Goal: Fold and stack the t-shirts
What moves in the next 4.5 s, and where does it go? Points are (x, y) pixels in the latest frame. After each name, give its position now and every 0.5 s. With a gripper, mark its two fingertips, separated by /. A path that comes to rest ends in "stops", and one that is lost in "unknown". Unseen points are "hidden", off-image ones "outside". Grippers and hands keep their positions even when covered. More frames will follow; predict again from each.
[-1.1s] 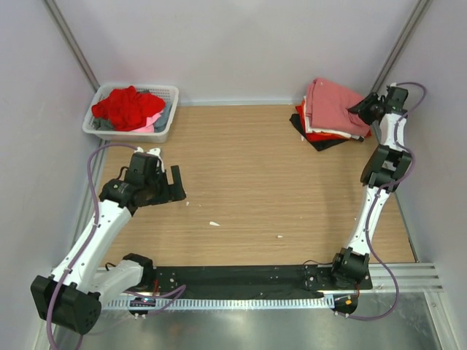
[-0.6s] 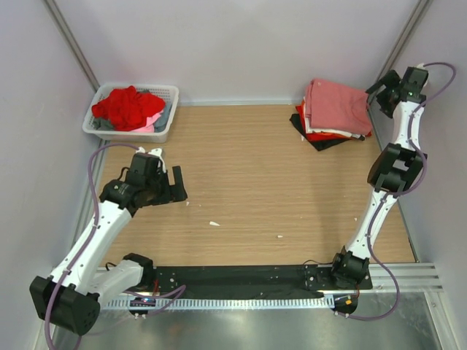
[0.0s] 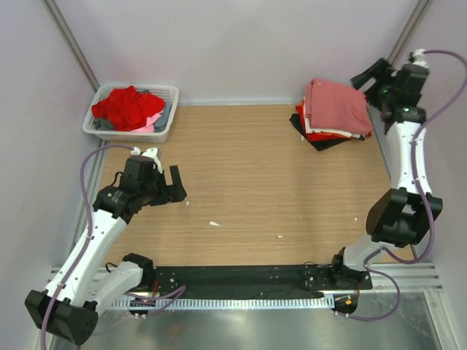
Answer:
robot's right gripper: (355, 80)/(372, 96) (341, 112)/(341, 112) (348, 112)/(348, 112) (373, 114)/(373, 114) (372, 107)/(385, 120) (366, 108)/(374, 117) (367, 115)/(367, 115) (369, 113)/(375, 120) (400, 96)/(416, 111) (269, 164)/(290, 168)

